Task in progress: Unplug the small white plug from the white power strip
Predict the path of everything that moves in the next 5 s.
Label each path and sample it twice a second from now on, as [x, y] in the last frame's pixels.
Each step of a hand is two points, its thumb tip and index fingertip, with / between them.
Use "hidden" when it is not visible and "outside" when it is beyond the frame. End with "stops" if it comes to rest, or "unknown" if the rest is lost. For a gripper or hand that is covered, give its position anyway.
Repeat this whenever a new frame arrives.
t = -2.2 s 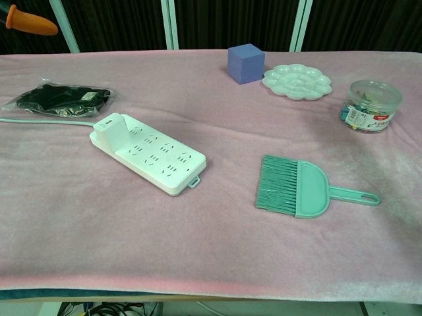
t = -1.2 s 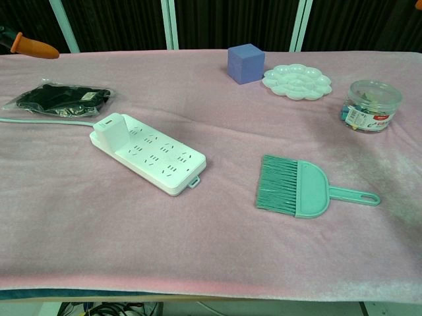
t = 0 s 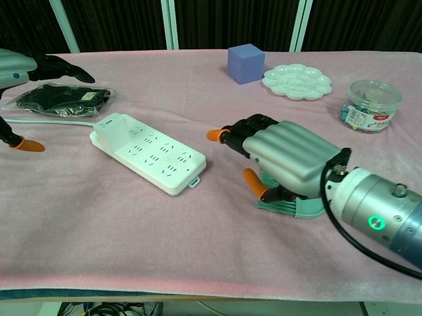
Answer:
left hand: [44, 149]/[94, 82] [46, 152]/[94, 90] [61, 154]/[109, 94] [73, 163]/[121, 106] [85, 159]/[131, 110] [96, 157]/[138, 115] [103, 158]/[139, 125] [107, 155]/[136, 129] [109, 155]/[136, 130] [110, 156]/[135, 132] [113, 155]/[134, 134]
right hand: [246, 171]/[208, 136] [196, 180]/[162, 146] [189, 191]/[158, 159] [185, 184]/[158, 156] [185, 188]/[157, 160] [186, 191]/[156, 162] [187, 191]/[157, 162] [188, 191]/[158, 162] [190, 190]/[160, 161] stops

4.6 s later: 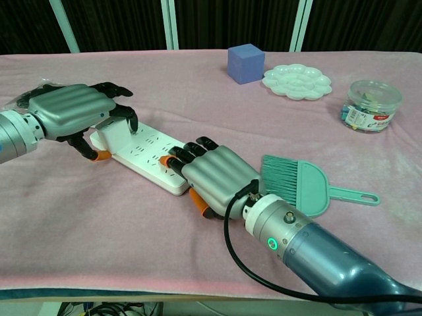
small white plug: [113, 134] [116, 133] [117, 132] [118, 131] [119, 130] [120, 129] [122, 129] [124, 127] [131, 124] [127, 110] [76, 110]
left hand: [111, 155]/[134, 132] [114, 155]/[134, 134] [115, 154]/[135, 134] [116, 153]/[136, 134] [115, 150]/[136, 134] [116, 150]/[138, 133] [119, 149]/[139, 131] [121, 147]/[141, 127] [128, 145]/[147, 124] [125, 133]/[145, 110] [76, 135]/[99, 110]
right hand: [191, 190]/[160, 161] [193, 189]/[163, 160] [194, 189]/[164, 160] [195, 188]/[165, 159] [195, 189]/[164, 160] [196, 189]/[165, 160] [198, 191]/[165, 161] [199, 191]/[166, 161] [199, 192]/[165, 162] [198, 191]/[165, 162] [207, 159]/[177, 114]

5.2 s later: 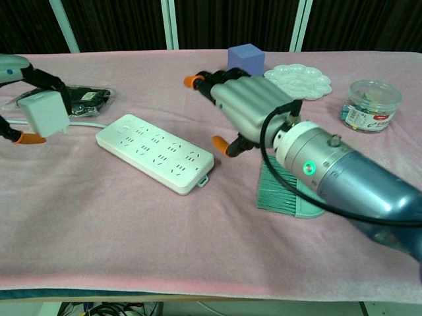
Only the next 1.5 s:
small white plug: [45, 114] [16, 150] [27, 159] [25, 160]
left hand: [45, 140]/[69, 114] [15, 174]/[40, 147] [14, 187]/[54, 134] [3, 146]/[40, 86]
right hand: [214, 139]/[185, 82] [342, 65]/[315, 5] outside outside

